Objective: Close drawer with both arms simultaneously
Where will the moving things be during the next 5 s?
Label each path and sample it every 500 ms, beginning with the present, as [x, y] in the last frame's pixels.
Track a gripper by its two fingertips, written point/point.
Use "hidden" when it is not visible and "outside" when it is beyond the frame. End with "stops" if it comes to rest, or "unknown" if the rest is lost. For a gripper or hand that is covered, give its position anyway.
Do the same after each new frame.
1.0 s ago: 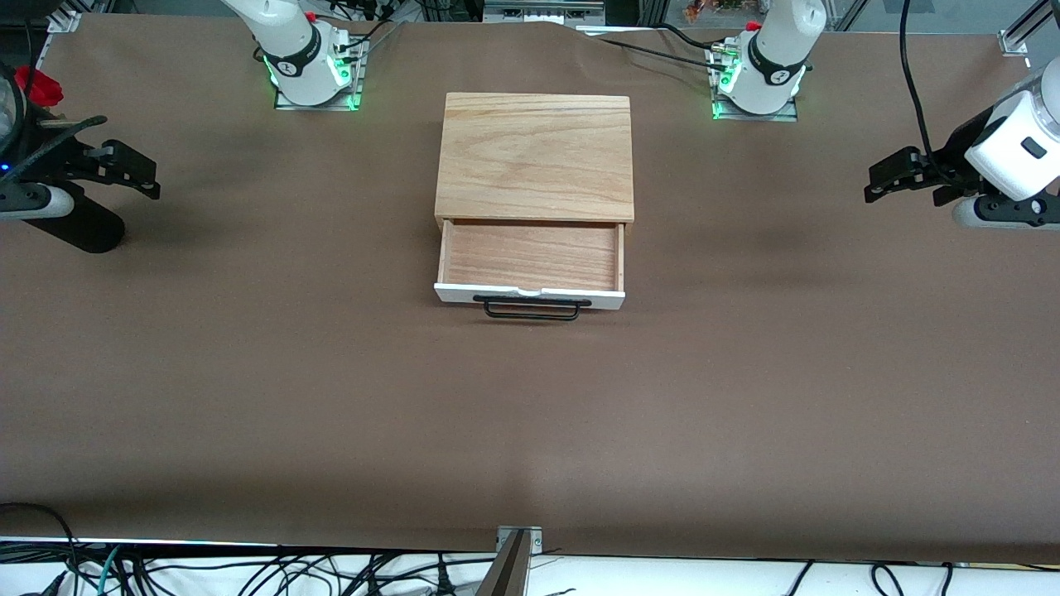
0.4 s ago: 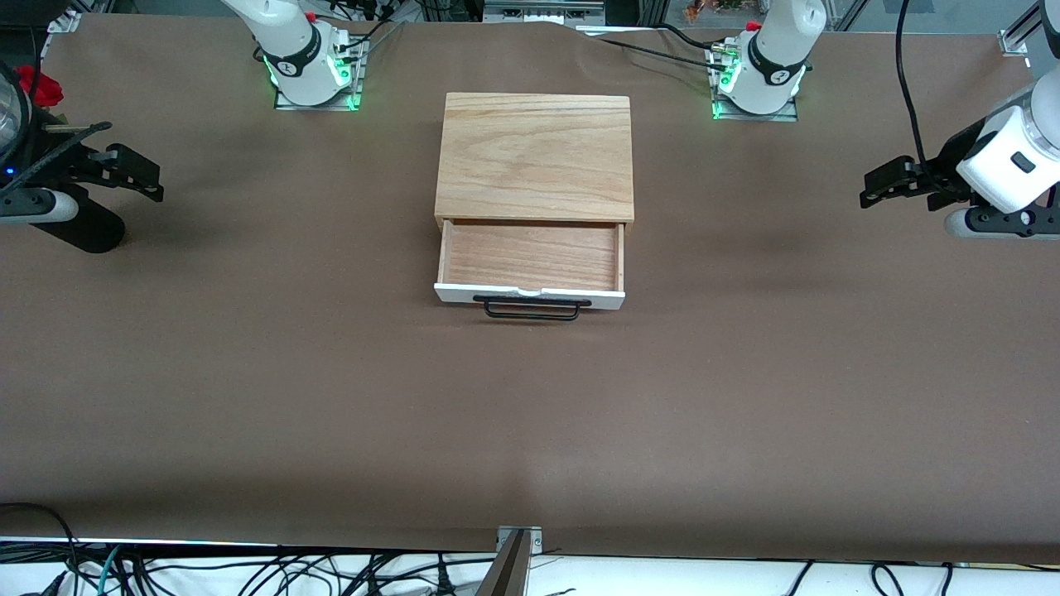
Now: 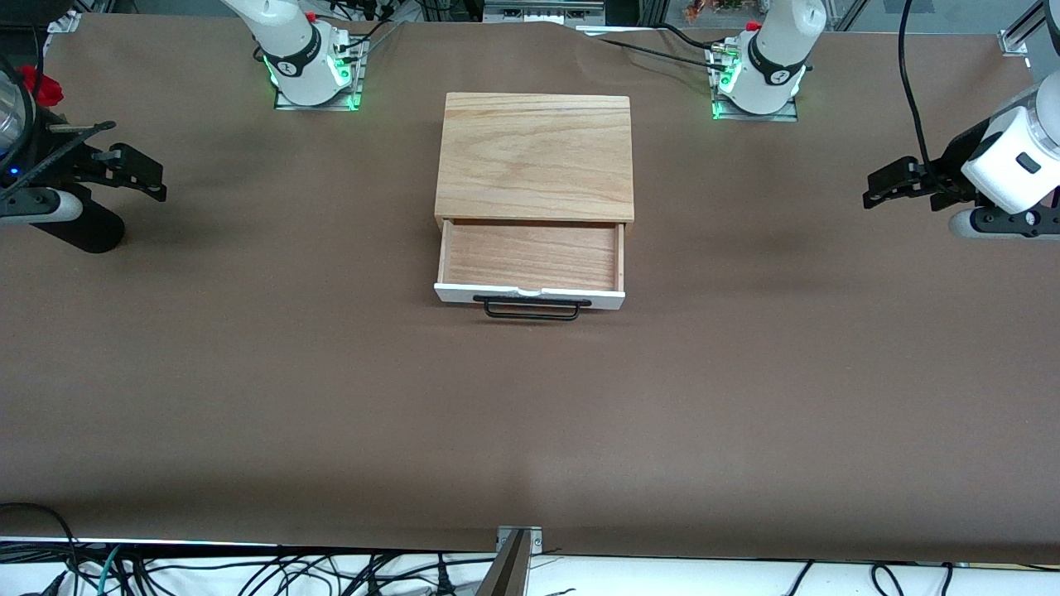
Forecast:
robot's left gripper: [866, 202]/[928, 204] [866, 202]/[928, 204] [866, 202]/[928, 204] [866, 202]/[928, 204] [863, 206]/[924, 208] [763, 258]/[815, 265] [656, 331]/[702, 338] [600, 336]/[642, 344] [562, 314]/[603, 323] [563, 299]/[604, 309] [567, 276]/[607, 286]
robot's right gripper: [92, 198]/[160, 195] [97, 199]/[165, 196] [116, 202]/[181, 197] [117, 202]/[182, 196] [193, 238]/[248, 228] [345, 306]/[388, 295] [428, 320]/[466, 313] [445, 313]/[482, 306] [444, 311]/[481, 305] [444, 306]/[481, 300] [443, 289]/[480, 283]

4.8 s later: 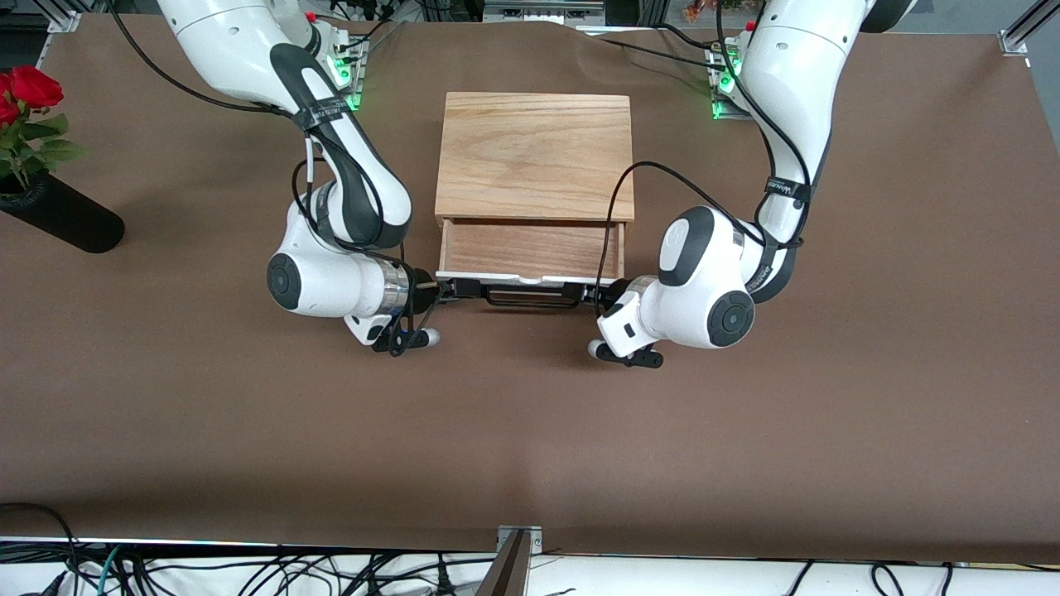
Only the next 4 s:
wooden drawer with white front and black handle: [532, 243] [533, 221] [533, 200] stops
robot's left gripper: [564, 289]/[605, 298] [572, 253]/[612, 263] [575, 239]/[615, 250] [580, 224]/[620, 235] [583, 227]/[624, 239] [645, 255]/[688, 265] [760, 292]/[813, 294] [889, 256]/[951, 252] [879, 208]/[945, 207]
robot's right gripper: [445, 298]/[481, 292] [446, 271]/[482, 265] [443, 253]/[479, 247] [442, 242]/[478, 236] [387, 270]/[426, 264] [266, 308]/[312, 299] [179, 242]/[237, 241] [111, 224]/[173, 225] [82, 208]/[149, 209]

